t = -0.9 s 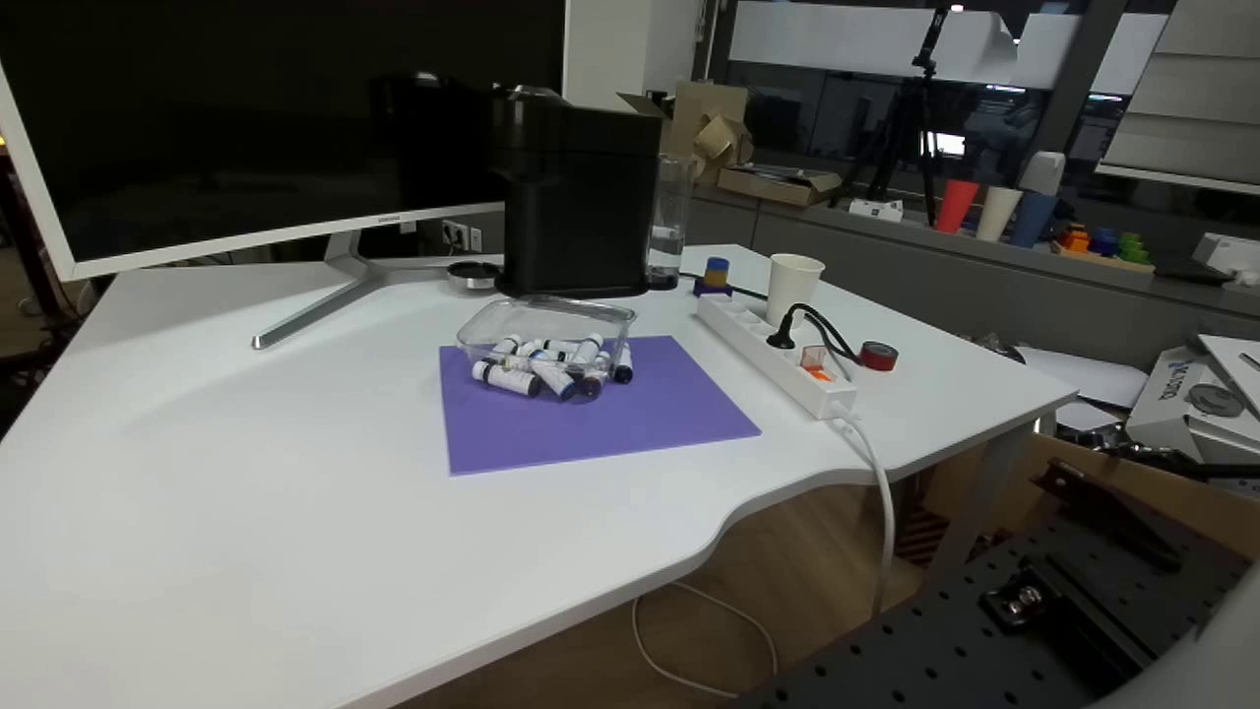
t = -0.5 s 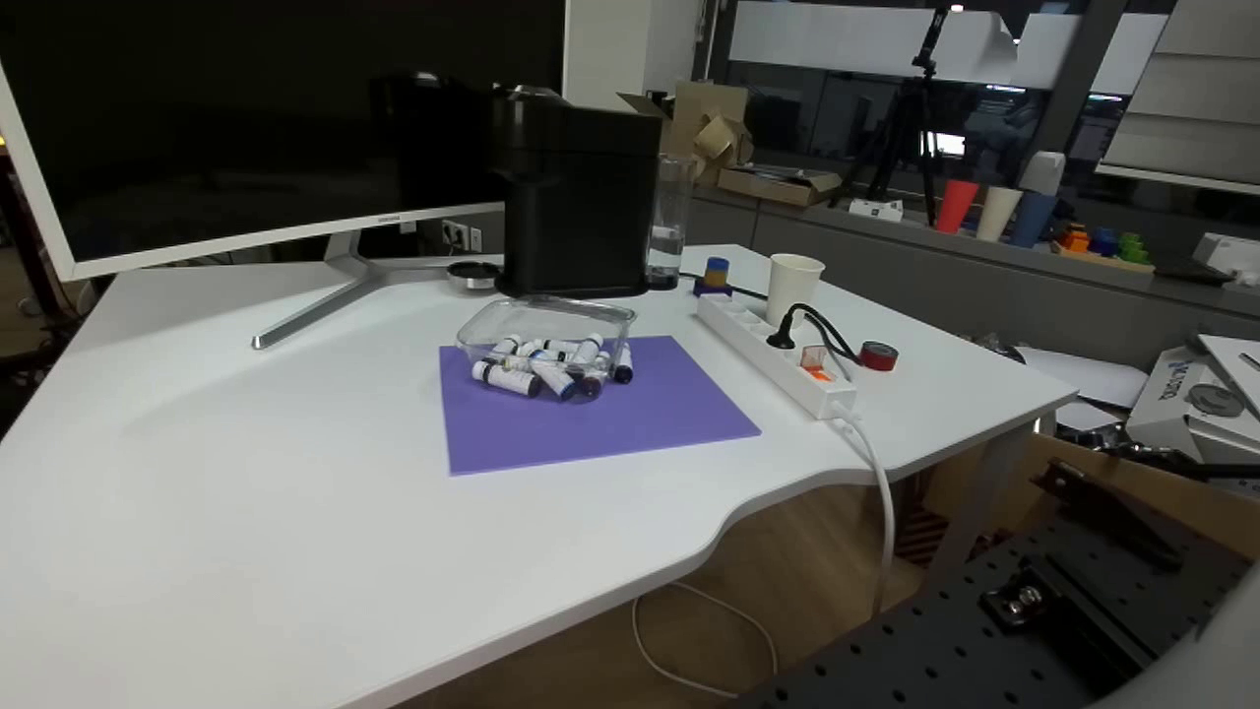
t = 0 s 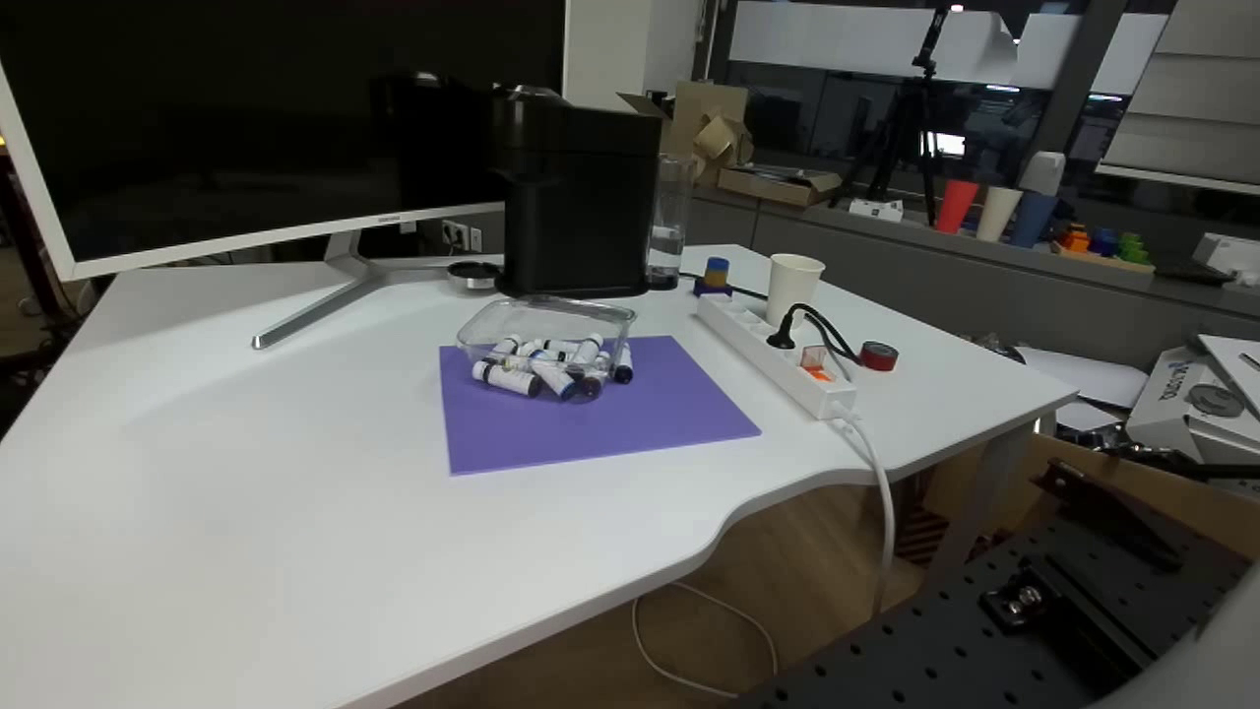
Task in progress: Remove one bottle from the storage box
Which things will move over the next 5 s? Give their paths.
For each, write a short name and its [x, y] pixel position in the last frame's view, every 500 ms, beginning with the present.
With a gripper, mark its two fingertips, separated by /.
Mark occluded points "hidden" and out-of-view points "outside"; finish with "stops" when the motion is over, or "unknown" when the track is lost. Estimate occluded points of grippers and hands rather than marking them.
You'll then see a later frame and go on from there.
black robot gripper: outside outside outside [711, 12]/[793, 30] [645, 125]/[723, 132] [605, 197]/[676, 193] [595, 238]/[659, 224] [560, 311]/[614, 287] [513, 336]/[568, 310] [511, 344]/[565, 320] [518, 355]/[558, 340]

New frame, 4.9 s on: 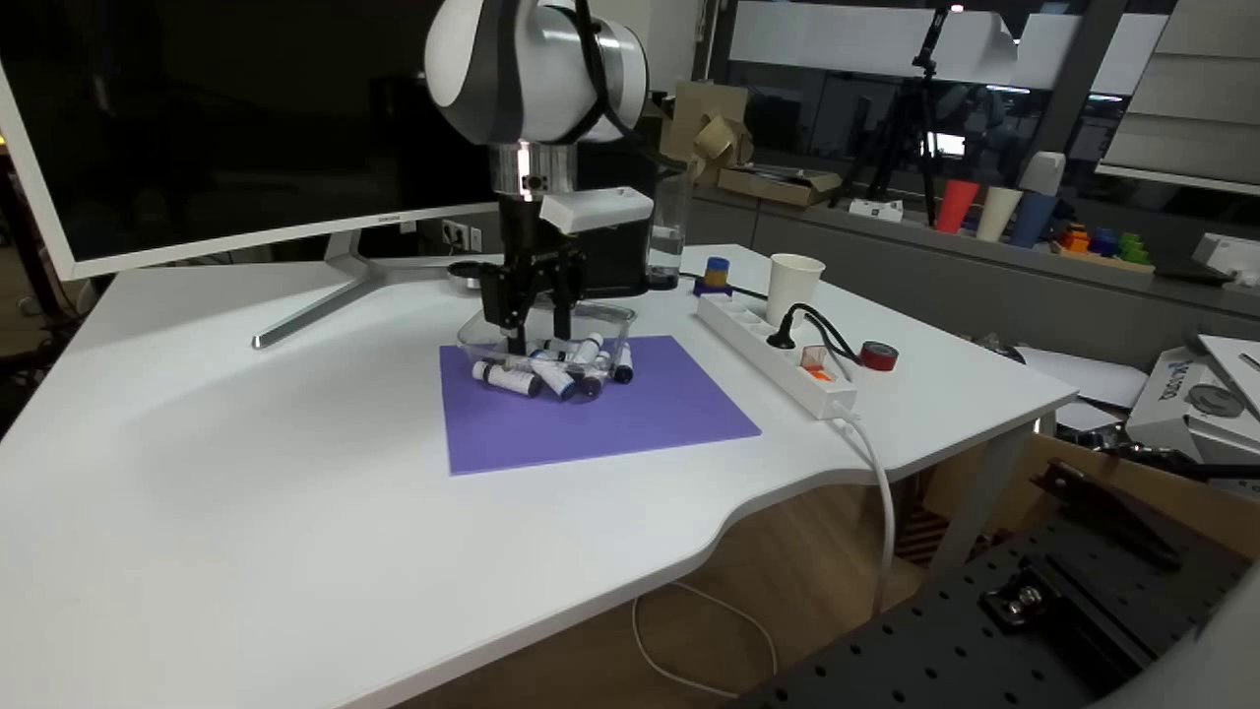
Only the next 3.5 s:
small white bottle with blue cap: [553, 378] [553, 374] [590, 349] [629, 321] [667, 304] [688, 348] [683, 378] [683, 378]
black robot gripper: [516, 354]/[563, 337] [525, 356]/[545, 348] [564, 331]/[583, 324] [606, 303]/[625, 298] [645, 286]/[665, 282] [664, 329]/[687, 325] [663, 344]/[698, 342] [643, 326]/[706, 326]

